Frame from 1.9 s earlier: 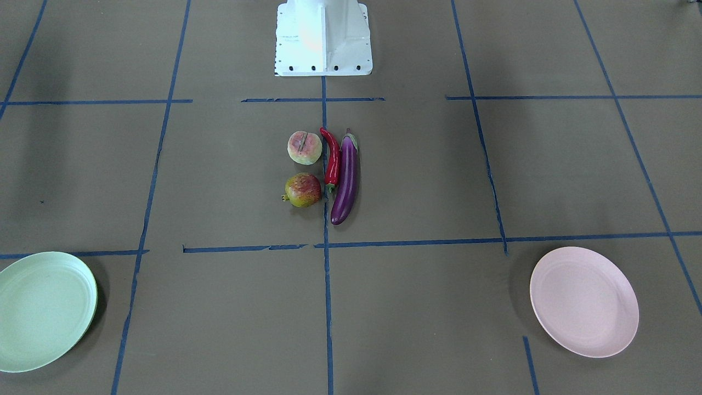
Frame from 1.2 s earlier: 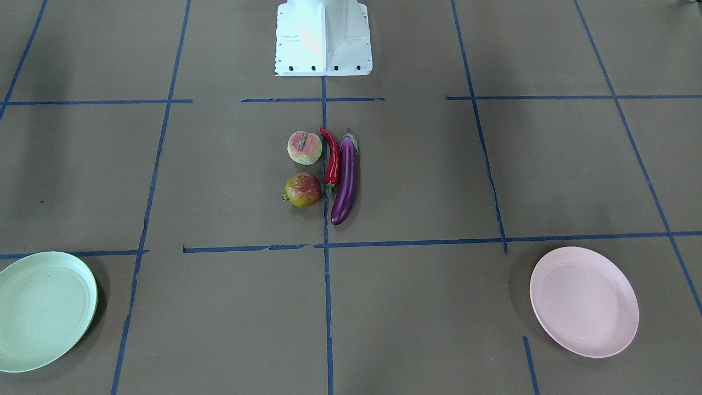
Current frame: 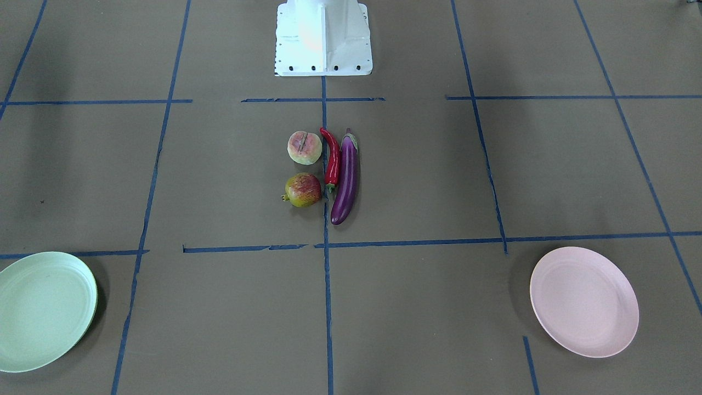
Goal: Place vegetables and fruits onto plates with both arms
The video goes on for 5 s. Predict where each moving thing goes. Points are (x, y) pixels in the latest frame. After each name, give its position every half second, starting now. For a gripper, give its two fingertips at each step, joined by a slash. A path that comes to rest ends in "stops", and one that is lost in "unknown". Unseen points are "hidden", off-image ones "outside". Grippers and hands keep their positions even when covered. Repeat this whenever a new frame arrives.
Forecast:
red-green pomegranate: (303, 190) (303, 190) (303, 190) (303, 190) (303, 190) (303, 190) (302, 190) (302, 191) (297, 192) (258, 204) (133, 245)
robot's left gripper: outside outside outside outside outside outside outside outside outside outside (688, 118)/(652, 101)
robot's right gripper: outside (12, 113)/outside (126, 129)/(89, 126) (237, 146)/(200, 137) (282, 170)/(248, 154) (298, 190)/(269, 168) (309, 199)/(281, 176) (313, 203)/(287, 180) (312, 203)/(290, 183) (281, 214)/(259, 194) (152, 259)/(122, 238)

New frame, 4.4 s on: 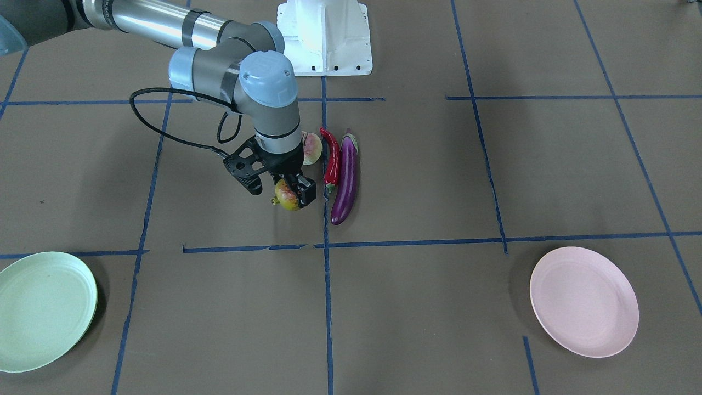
red-green pomegranate: (292, 193) (166, 234) (84, 264) (40, 287) (9, 300) (27, 279) (54, 279) stops
purple eggplant: (347, 179) (347, 179) (347, 179) (347, 179) (347, 179) (347, 179) (347, 179) (349, 183) (404, 216) (471, 253) (515, 274)
robot's left gripper: outside (701, 112)/(665, 96) (637, 136)/(602, 122) (510, 157)/(472, 147) (413, 172)/(375, 164) (381, 197)/(344, 191) (363, 208)/(327, 202) (355, 210)/(333, 206) (389, 242)/(373, 241) (514, 293)/(497, 296) (617, 327)/(601, 333)
robot's right gripper: (299, 207)/(277, 187) (194, 248)/(167, 227) (54, 285)/(17, 267) (7, 317)/outside (6, 319)/outside outside outside (2, 269)/outside (9, 243)/outside (100, 171)/(68, 162) (222, 130)/(191, 121)

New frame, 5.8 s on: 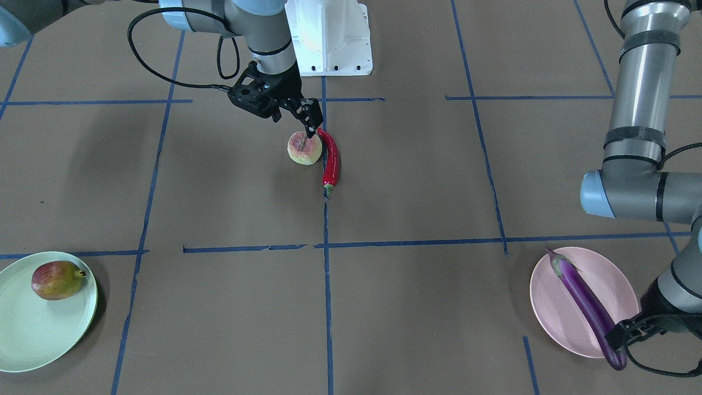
pale pink-green peach: (305, 147) (305, 147) (303, 148) (297, 152) (251, 177) (170, 225) (93, 275) (17, 325) (9, 322) (1, 319) (2, 302)
red chili pepper: (331, 160) (331, 160) (331, 160) (331, 160) (331, 160) (331, 160) (331, 160) (331, 160) (331, 160) (331, 160) (392, 189)
robot's left gripper: (656, 330)/(615, 347) (654, 330)/(612, 347) (653, 331)/(611, 348) (597, 315)/(558, 331) (438, 234)/(403, 241) (375, 191)/(341, 197) (363, 181)/(329, 186) (358, 173)/(324, 178) (349, 168)/(317, 170) (338, 171)/(327, 172) (369, 188)/(357, 188)
robot's right gripper: (310, 136)/(279, 122) (319, 153)/(289, 138) (317, 154)/(287, 138) (315, 155)/(291, 141) (271, 181)/(245, 165) (134, 264)/(101, 245) (57, 325)/(23, 308) (27, 334)/outside (28, 334)/outside (32, 333)/outside (32, 288)/outside

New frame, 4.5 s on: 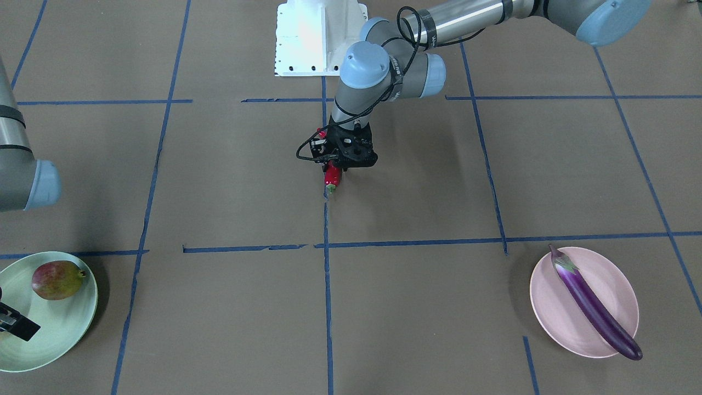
pale pink-green peach: (1, 319) (2, 302) (3, 299) stops
red chili pepper: (331, 160) (394, 190) (483, 231) (565, 271) (575, 292) (575, 310) (569, 325) stops
robot's left gripper: (338, 171)/(327, 172) (371, 189)/(359, 189) (489, 242)/(476, 243) (581, 282)/(568, 285) (596, 311)/(581, 315) (611, 305)/(576, 312) (649, 243)/(609, 242) outside/(674, 171) outside outside outside
robot's right gripper: (32, 333)/outside (31, 286)/outside outside outside outside outside outside outside outside outside outside

